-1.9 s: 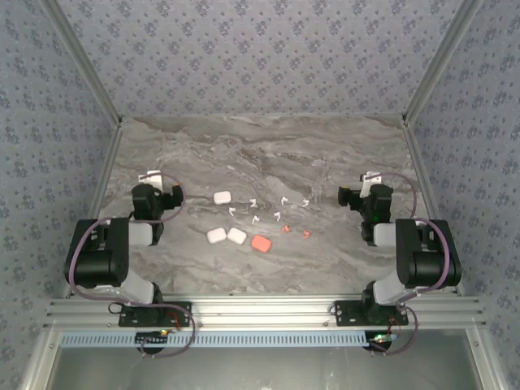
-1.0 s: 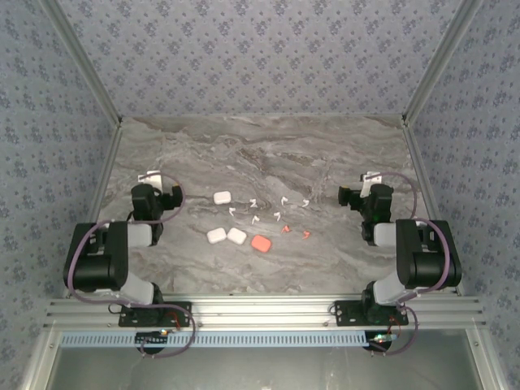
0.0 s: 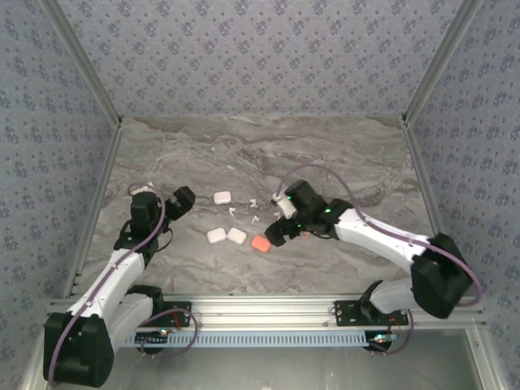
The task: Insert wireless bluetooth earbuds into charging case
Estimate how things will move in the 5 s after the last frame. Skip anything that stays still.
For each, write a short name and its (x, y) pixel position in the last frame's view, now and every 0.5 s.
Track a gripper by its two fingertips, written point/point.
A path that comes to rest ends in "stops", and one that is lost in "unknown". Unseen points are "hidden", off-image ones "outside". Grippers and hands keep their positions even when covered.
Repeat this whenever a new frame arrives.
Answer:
orange charging case: (261, 243) hidden hidden (269, 194) (271, 188) (273, 181) stops
robot's left gripper: (169, 206)/(189, 191) (170, 207)/(189, 191) (169, 208)/(189, 193) (186, 183)/(205, 175) (238, 175)/(249, 181) (267, 183)/(274, 189) (273, 184)/(276, 186) (268, 181)/(270, 184) (267, 178)/(269, 182) (268, 179)/(270, 182) (269, 182)/(271, 186)
robot's right gripper: (269, 232)/(290, 215) (253, 253)/(270, 234) (256, 252)/(266, 240) (262, 227)/(271, 216) (272, 190)/(281, 176) (272, 190)/(280, 175) (271, 192)/(282, 174) (288, 193)/(306, 166) (281, 188)/(294, 166) (279, 175)/(291, 158) (280, 165)/(293, 150)

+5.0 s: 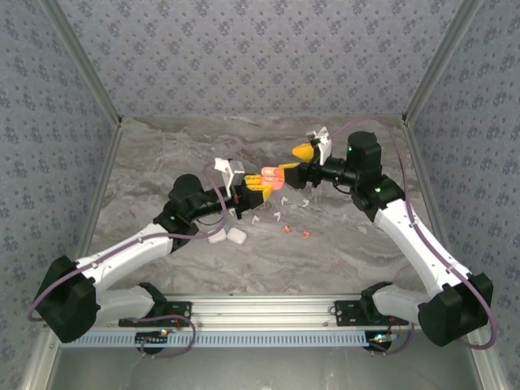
orange charging case: (272, 178) (255, 180) (253, 180) (253, 180) (253, 181) (253, 182) (256, 184) (262, 188) (268, 191) (271, 193) (267, 188)
orange earbud: (285, 229) (285, 229) (285, 229) hidden hidden hidden hidden hidden (265, 191) (266, 192) (263, 188)
robot's left gripper: (270, 182)/(271, 186) (252, 184)/(255, 188) (250, 185)/(252, 189) (250, 185)/(253, 189) (250, 186)/(252, 190) (249, 186)/(252, 190) (257, 190)/(259, 194) (267, 195)/(269, 199) (268, 195)/(269, 199) (268, 196)/(270, 200) (264, 191)/(267, 195)
robot's right gripper: (280, 166)/(293, 150) (294, 185)/(306, 180) (282, 222)/(292, 219) (281, 227)/(290, 224) (283, 226)/(289, 224) (284, 222)/(288, 221) (293, 184)/(298, 181) (270, 183)/(273, 178) (267, 186)/(270, 181) (267, 194)/(275, 179) (306, 181)/(319, 176)

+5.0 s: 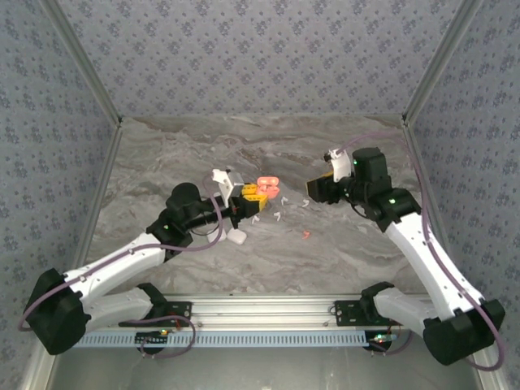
orange earbud: (306, 234) (306, 234) hidden hidden hidden (290, 187) (278, 190) (275, 193) stops
robot's right gripper: (307, 182)/(319, 177) (305, 226)/(315, 226) (300, 233)/(310, 233) (304, 233)/(309, 232) (305, 198)/(310, 196) (288, 183)/(292, 177) (279, 186)/(282, 179) (278, 191)/(282, 185) (276, 195)/(279, 188) (278, 200)/(287, 180) (275, 199)/(286, 176)

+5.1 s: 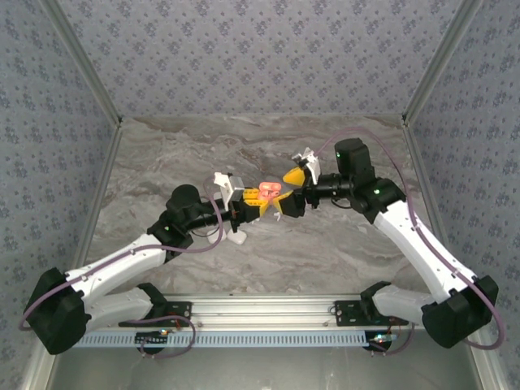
orange charging case: (269, 193) (270, 193) (268, 194) (255, 168) (258, 171) stops
robot's left gripper: (266, 197)/(268, 201) (266, 196)/(268, 201) (265, 194)/(267, 199) (254, 171)/(257, 172) (257, 170)/(261, 169) (257, 174)/(263, 172) (245, 173)/(257, 169) (205, 173)/(226, 167) (169, 194)/(191, 182) (167, 197)/(189, 184) (185, 193)/(204, 183)
robot's right gripper: (273, 200)/(283, 179) (270, 209)/(275, 186) (276, 199)/(290, 176) (304, 185)/(330, 177) (308, 184)/(335, 178) (308, 188)/(336, 182) (304, 191)/(332, 184) (256, 225)/(278, 206) (230, 244)/(247, 223) (232, 244)/(242, 230) (247, 228)/(254, 218)

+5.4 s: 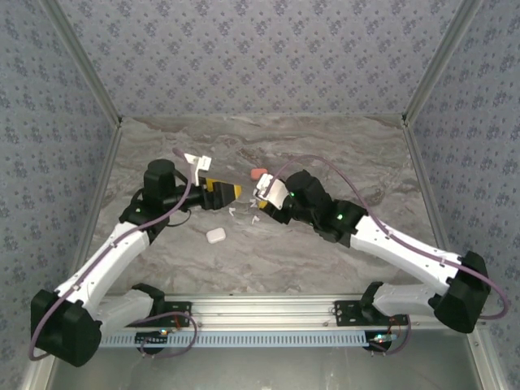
white charging case: (262, 193) (265, 190) (266, 188) (267, 187) (271, 190) (270, 188) (270, 188) (259, 189) (248, 190) (242, 192) (242, 193)
robot's left gripper: (227, 184)/(240, 188) (255, 190)/(263, 197) (263, 193)/(266, 195) (264, 189)/(266, 191) (268, 192)/(270, 195) (267, 190)/(269, 193) (268, 193)/(270, 197) (254, 193)/(257, 197) (242, 197)/(244, 200) stops
robot's right gripper: (261, 199)/(268, 187) (262, 197)/(269, 184) (262, 198)/(269, 184) (269, 205)/(286, 175) (276, 196)/(292, 172) (279, 187)/(293, 170) (281, 178)/(296, 162) (290, 175)/(304, 167) (268, 208)/(279, 203) (250, 213)/(258, 207) (249, 219)/(256, 214)

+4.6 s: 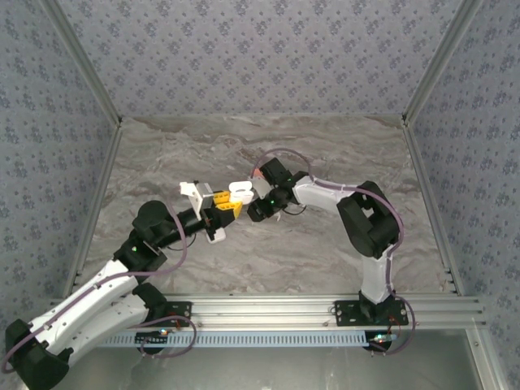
white charging case: (241, 193) (242, 193) (243, 193) (250, 191) (261, 192) (264, 193) (265, 193) (266, 193) (266, 193) (266, 193) (263, 189)
white earbud: (255, 219) hidden (258, 223) (280, 191) (273, 187) (269, 188) (266, 188) (264, 188) (262, 190) (261, 192) (258, 189)
robot's left gripper: (238, 198)/(240, 202) (238, 197)/(241, 201) (239, 198)/(242, 202) (246, 196)/(248, 199) (261, 198)/(263, 202) (262, 196)/(264, 200) (262, 196)/(264, 200) (263, 196)/(265, 200) (263, 197)/(265, 200) (264, 198)/(266, 201) (261, 194)/(264, 197)
robot's right gripper: (250, 215)/(258, 209) (249, 219)/(255, 215) (253, 219)/(256, 217) (282, 185)/(285, 183) (278, 181)/(281, 177) (267, 185)/(271, 181) (268, 184)/(272, 180) (268, 182)/(272, 178) (262, 185)/(265, 181) (260, 191)/(265, 184) (280, 179)/(291, 169)

